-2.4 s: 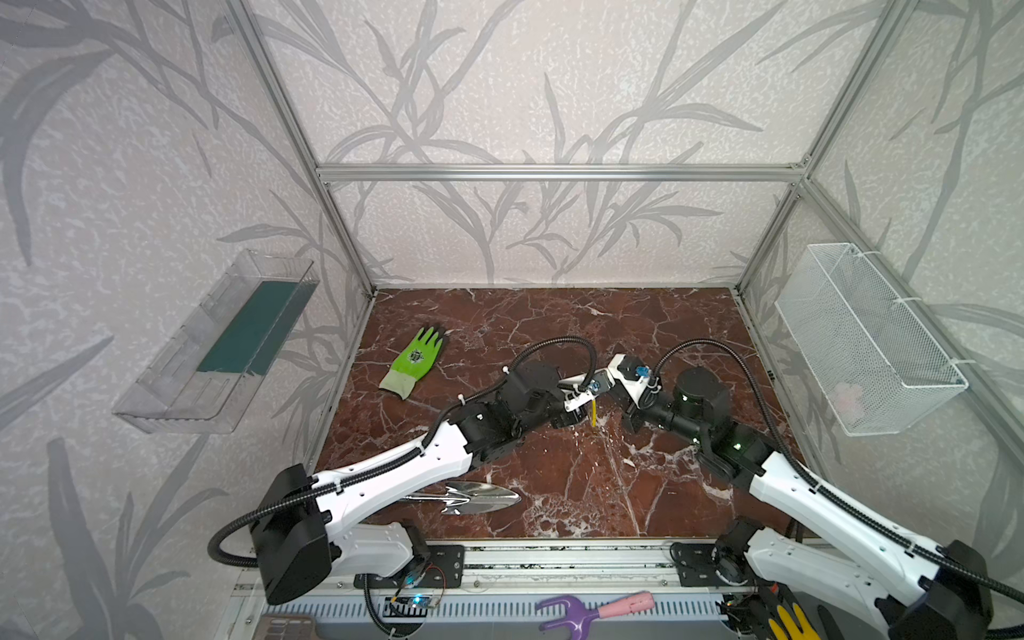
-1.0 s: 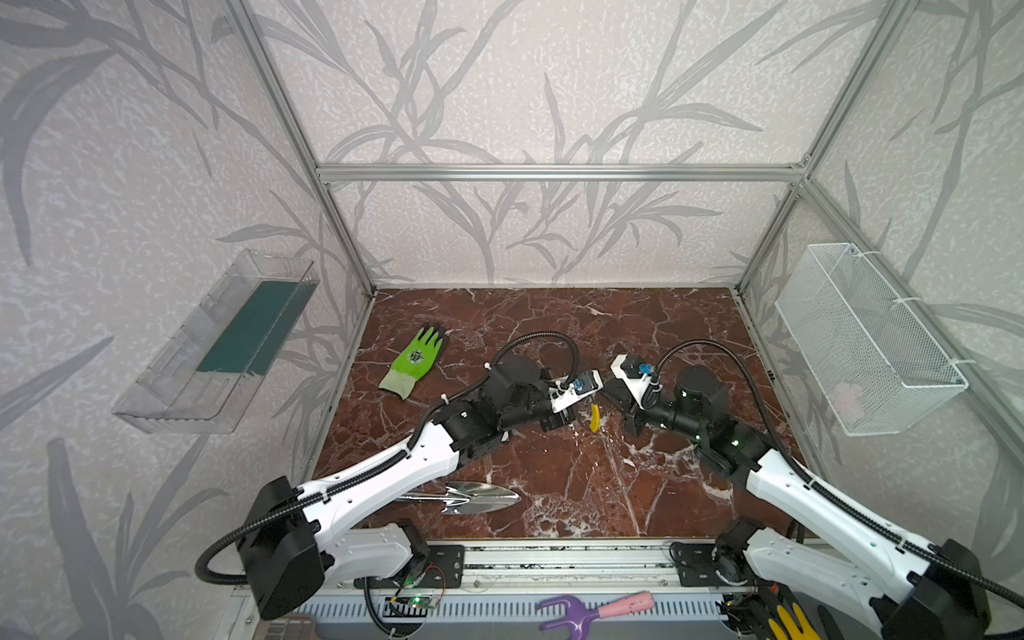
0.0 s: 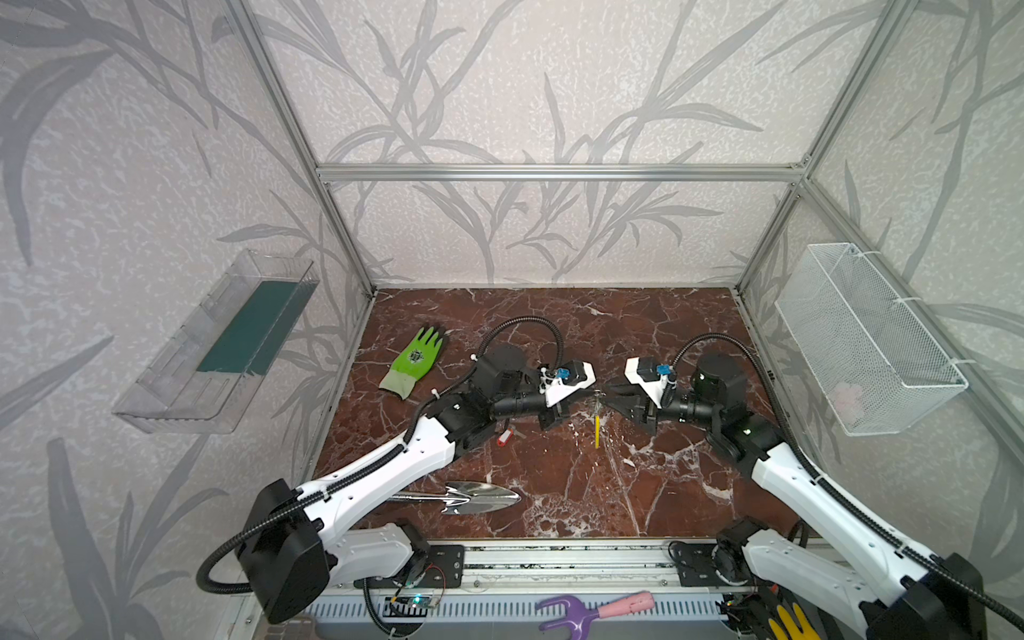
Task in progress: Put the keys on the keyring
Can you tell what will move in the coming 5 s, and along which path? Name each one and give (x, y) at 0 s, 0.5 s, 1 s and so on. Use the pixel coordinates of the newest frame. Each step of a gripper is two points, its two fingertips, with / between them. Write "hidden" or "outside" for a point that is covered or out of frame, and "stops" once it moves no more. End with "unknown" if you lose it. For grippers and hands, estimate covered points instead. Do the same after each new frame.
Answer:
metal keyring with yellow grip: (597, 422) (595, 421) (595, 420) (600, 426) (600, 424) (608, 413) (608, 406) (606, 401) (605, 400) (602, 406) (605, 412)
key with pale teal tag: hidden hidden (603, 406) (606, 411) (607, 409) (611, 397) (612, 390) (612, 384) (611, 384) (608, 390) (611, 393)
left gripper: (595, 392)/(597, 395) (598, 391)/(599, 394) (601, 392)/(603, 395) (607, 397)/(608, 400) (608, 396)/(610, 399) (609, 383)/(611, 387) (610, 376)/(611, 379) (609, 371)/(611, 374) (608, 370)/(609, 373) (606, 377)/(608, 380) (606, 380)/(607, 383)

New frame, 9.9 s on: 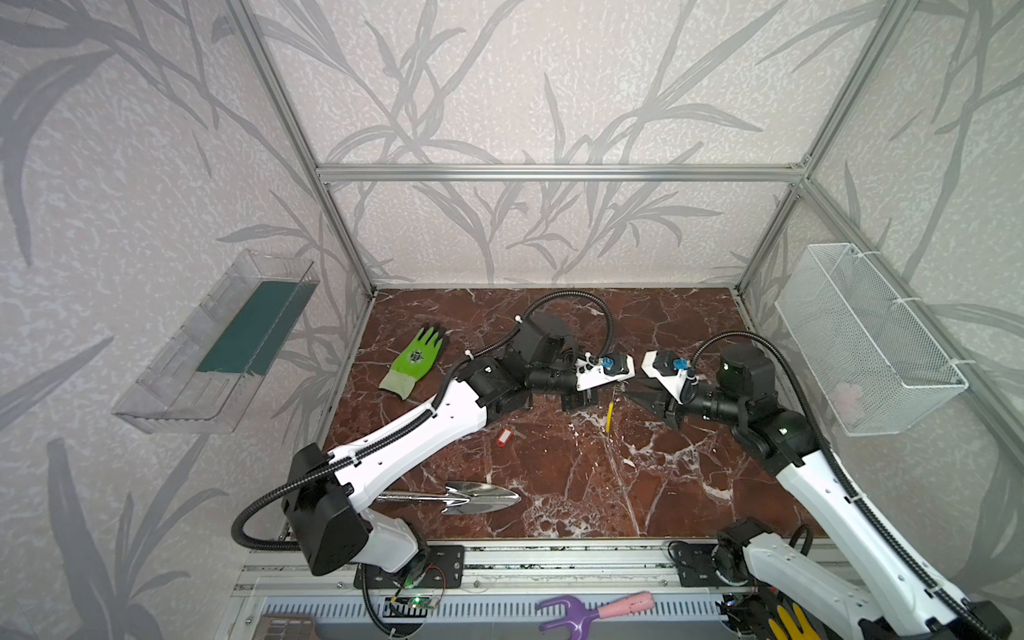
key with pale teal tag: (618, 392) (618, 385) (618, 378) (618, 371) (613, 373) (613, 374) (616, 384) (619, 388) (620, 389) (623, 390) (624, 397)
left gripper: (619, 379)/(621, 382) (619, 373)/(621, 376) (619, 366)/(621, 370) (619, 360)/(621, 363) (618, 358)/(619, 362) (616, 357)/(618, 360) (616, 366)/(618, 369) (617, 370)/(619, 373) stops
right gripper: (626, 384)/(624, 395) (626, 378)/(623, 387) (626, 371)/(623, 379) (626, 365)/(622, 371) (622, 370)/(621, 376) (650, 362)/(642, 379) (636, 364)/(630, 378) (628, 366)/(625, 377) (625, 369)/(624, 375) (625, 373)/(625, 378) (621, 379)/(621, 384)

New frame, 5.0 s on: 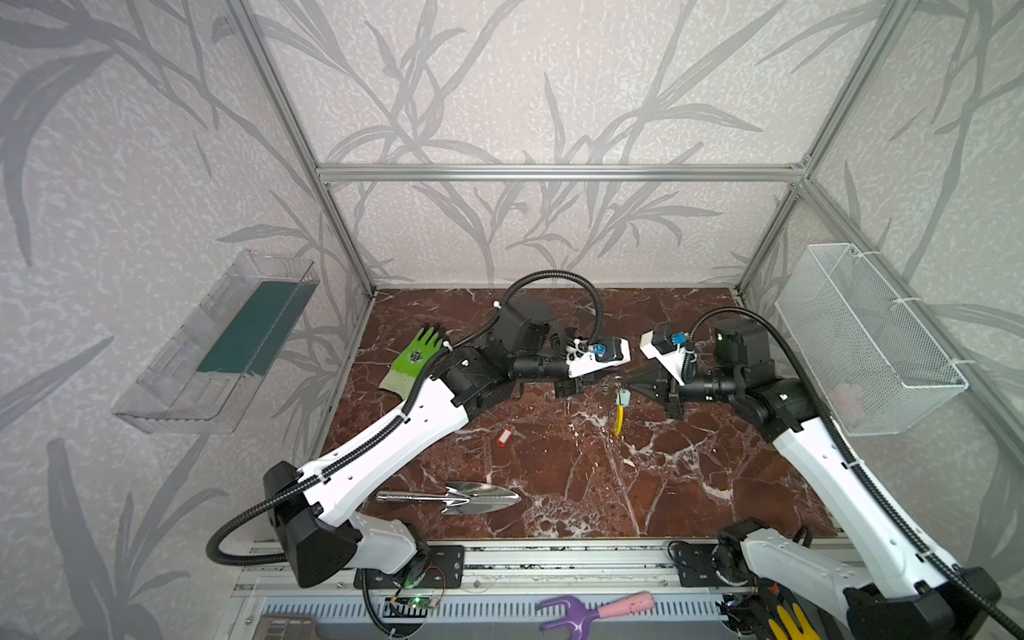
metal keyring with yellow grip: (619, 411) (618, 418) (618, 414) (613, 408) (616, 402) (618, 397) (617, 394) (616, 386) stops
key with pale teal tag: (624, 397) (622, 402) (621, 400) (619, 395) (619, 386) (619, 379) (619, 374) (619, 366) (618, 366) (621, 365) hidden
left gripper: (621, 371)/(622, 376) (624, 382)/(626, 389) (626, 382)/(627, 389) (624, 378)/(626, 384) (622, 369)/(623, 375) (620, 363)/(622, 368) (620, 358)/(621, 363) (622, 349)/(624, 352) (621, 344)/(623, 348) (621, 345)/(622, 349) (621, 352)/(622, 359)
right gripper: (621, 379)/(621, 384) (621, 384)/(621, 389) (621, 384)/(621, 389) (624, 379)/(622, 384) (624, 376)/(620, 384) (623, 375)/(620, 383) (622, 374)/(621, 379) (622, 364)/(621, 370) stops

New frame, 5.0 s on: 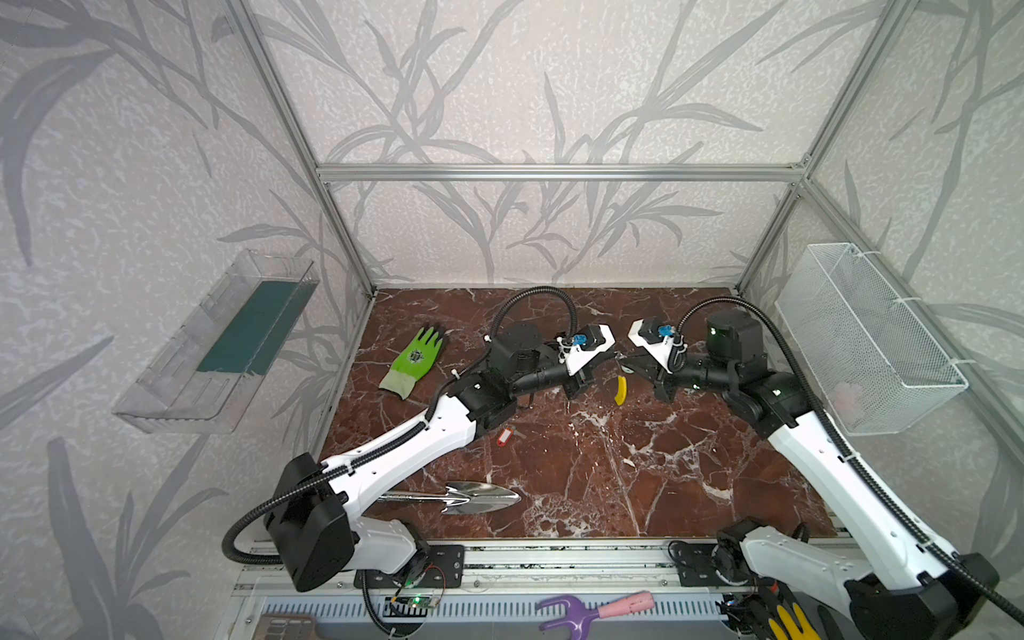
metal keyring with yellow grip: (619, 381) (621, 378) (603, 397) (571, 395) (564, 403) (578, 420) (585, 422) stops
left gripper: (621, 352)/(622, 358) (618, 352)/(621, 363) (589, 355)/(594, 364) (536, 344)/(544, 351) (519, 358)/(527, 363) (521, 364)/(529, 369) (525, 369)/(533, 374) (529, 362)/(537, 367) stops
right gripper: (622, 358)/(621, 363) (627, 362)/(626, 366) (614, 370)/(613, 375) (579, 381)/(578, 386) (583, 405)/(583, 410) (608, 424)/(611, 429) (625, 432)/(632, 439) (600, 396)/(607, 404) (592, 396)/(599, 404) (585, 399)/(592, 406) (578, 401)/(586, 408)

